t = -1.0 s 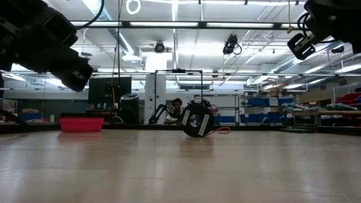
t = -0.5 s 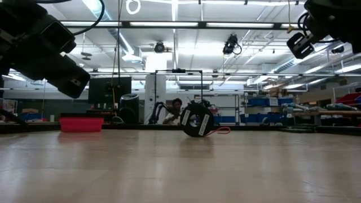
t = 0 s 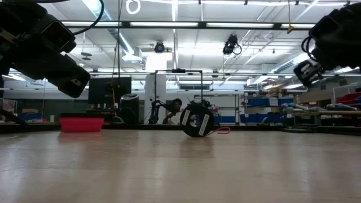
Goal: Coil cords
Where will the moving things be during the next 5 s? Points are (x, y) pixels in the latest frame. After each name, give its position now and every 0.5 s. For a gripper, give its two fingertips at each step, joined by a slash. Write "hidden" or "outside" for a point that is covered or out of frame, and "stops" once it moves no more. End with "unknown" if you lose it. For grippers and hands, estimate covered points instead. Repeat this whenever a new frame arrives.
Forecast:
robot's left gripper: (80, 72)/(71, 66) (79, 69)/(70, 63) (74, 69)/(64, 64) (74, 64)/(64, 59) stops

